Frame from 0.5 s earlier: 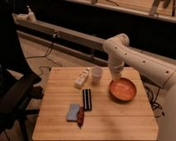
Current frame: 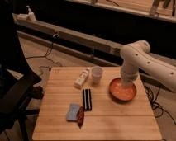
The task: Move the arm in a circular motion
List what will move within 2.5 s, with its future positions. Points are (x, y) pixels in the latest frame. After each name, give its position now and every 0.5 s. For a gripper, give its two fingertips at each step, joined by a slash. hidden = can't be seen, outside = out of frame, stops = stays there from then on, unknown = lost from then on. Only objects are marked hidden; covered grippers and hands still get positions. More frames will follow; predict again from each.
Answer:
robot's right gripper: (127, 90)/(127, 89) (137, 90)/(136, 89) (132, 82)/(131, 81) (127, 80)/(126, 79) (123, 79)/(123, 78) (119, 79)/(118, 78)

